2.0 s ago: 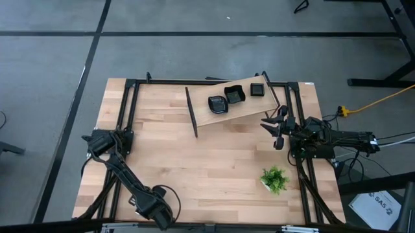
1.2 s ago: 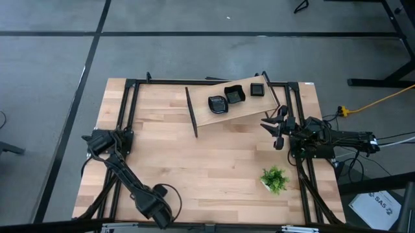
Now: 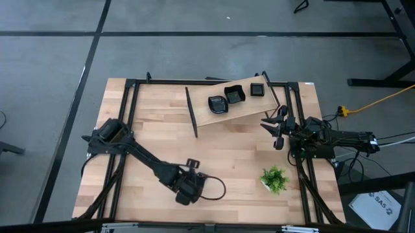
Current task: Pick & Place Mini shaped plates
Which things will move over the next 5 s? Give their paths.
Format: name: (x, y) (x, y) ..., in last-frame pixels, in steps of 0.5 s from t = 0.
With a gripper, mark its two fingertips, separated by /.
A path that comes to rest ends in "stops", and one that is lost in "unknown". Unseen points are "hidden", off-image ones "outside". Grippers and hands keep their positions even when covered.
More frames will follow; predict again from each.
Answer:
small black square plate: hidden (212, 167) (224, 146) (228, 146) (232, 146) (235, 148) (233, 159) (232, 159) (233, 153) (235, 151) (236, 150)
robot's left gripper: (197, 181)/(197, 181) (207, 169)/(207, 169) (219, 150)/(219, 150) (227, 134)/(227, 134) (229, 141)/(229, 141) (228, 148)/(228, 148) (226, 159)/(226, 159) (225, 158)/(225, 159) (227, 154)/(227, 154) (228, 152)/(228, 152) (229, 150)/(229, 150)
robot's right gripper: (260, 125)/(261, 120) (260, 125)/(261, 120) (260, 125)/(261, 120) (260, 125)/(261, 120) (260, 125)/(261, 120) (265, 126)/(265, 122) (256, 146)/(254, 141) (240, 150)/(235, 139) (242, 155)/(236, 147) (241, 153)/(237, 148) (240, 151)/(239, 151)

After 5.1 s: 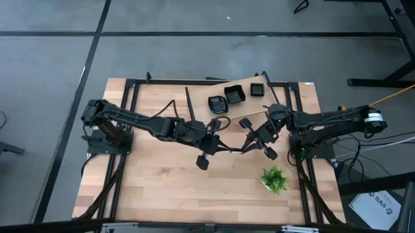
small black square plate: (236, 150) (229, 135) (238, 106) (251, 89) hidden hidden hidden hidden (258, 95) stops
robot's left gripper: (229, 149)/(229, 150) (223, 130)/(223, 136) (199, 125)/(201, 131) (196, 131)/(197, 137) (195, 139)/(196, 145) (195, 141)/(196, 147) (195, 141)/(196, 146) (195, 141)/(196, 147) (196, 141)/(197, 146) (192, 142)/(192, 148) (180, 144)/(179, 149)
robot's right gripper: (240, 151)/(239, 151) (233, 141)/(233, 141) (235, 112)/(235, 111) (256, 91)/(256, 90) (256, 92)/(256, 91) (257, 92)/(257, 91) (256, 93)/(257, 89) (256, 93)/(258, 86) (256, 92)/(260, 84) (258, 109)/(259, 101) (262, 124)/(262, 117)

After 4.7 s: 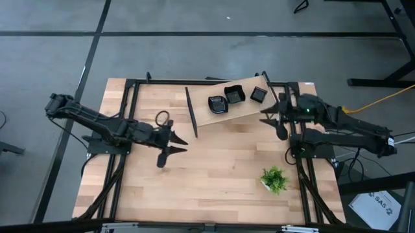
robot's left gripper: (189, 145)/(188, 151) (176, 143)/(175, 148) (173, 135)/(173, 140) (170, 135)/(170, 139) (163, 135)/(163, 140) (159, 131)/(159, 136) (161, 132)/(161, 137) (163, 135)/(162, 140) (160, 149)/(158, 154) (162, 145)/(160, 150) (162, 146)/(160, 151)
robot's right gripper: (259, 118)/(260, 110) (264, 128)/(264, 120) (265, 133)/(264, 125) (267, 132)/(266, 124) (267, 138)/(265, 130) (266, 136)/(264, 128) (261, 135)/(261, 127) stops

